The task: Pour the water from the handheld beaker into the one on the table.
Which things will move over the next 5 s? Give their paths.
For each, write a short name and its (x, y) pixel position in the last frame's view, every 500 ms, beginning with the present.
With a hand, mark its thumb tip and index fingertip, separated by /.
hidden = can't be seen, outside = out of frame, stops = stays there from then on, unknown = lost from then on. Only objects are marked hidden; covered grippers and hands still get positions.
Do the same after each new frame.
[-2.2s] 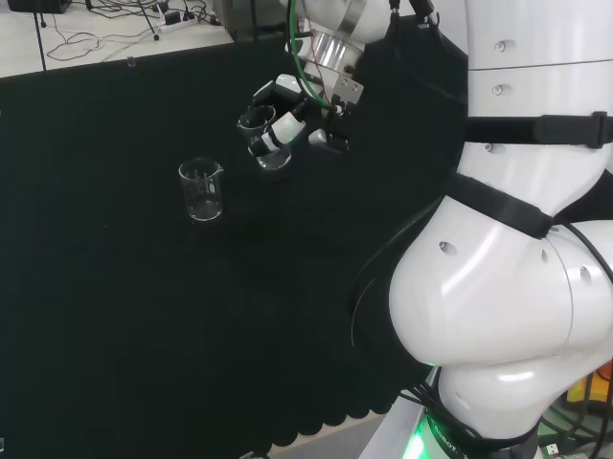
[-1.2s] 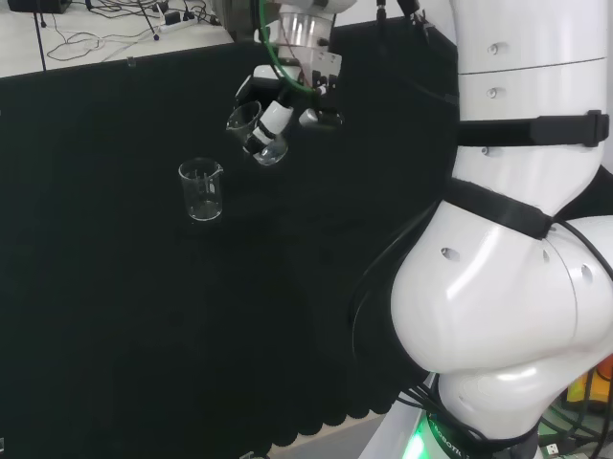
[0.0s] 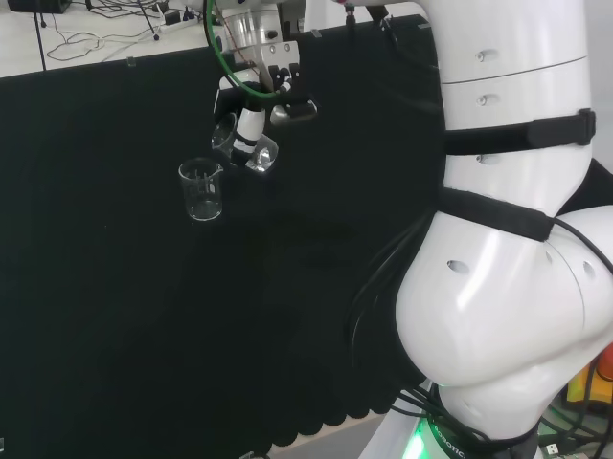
robot hand: (238, 162)/(219, 124) (239, 163)/(221, 125) (239, 163)/(221, 125) (237, 162)/(219, 125) (234, 162)/(216, 125) (229, 165)/(211, 127) stops

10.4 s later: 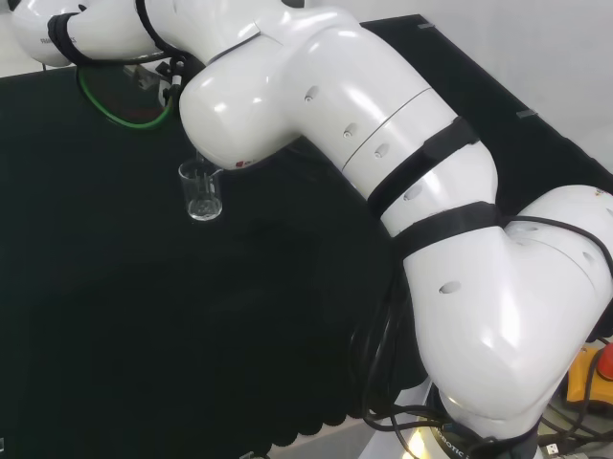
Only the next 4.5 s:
clear glass beaker: (224, 141) hidden hidden hidden hidden (224, 139) (226, 136) (230, 131) (235, 127) (238, 124)
robot hand: (216, 163)/(199, 129) (215, 162)/(199, 128) (214, 161)/(198, 128) (213, 160)/(197, 127) (213, 159)/(196, 127) (214, 160)/(198, 126) (217, 156)/(200, 121) (221, 150)/(203, 114) (226, 144)/(209, 108) (230, 140)/(213, 104)

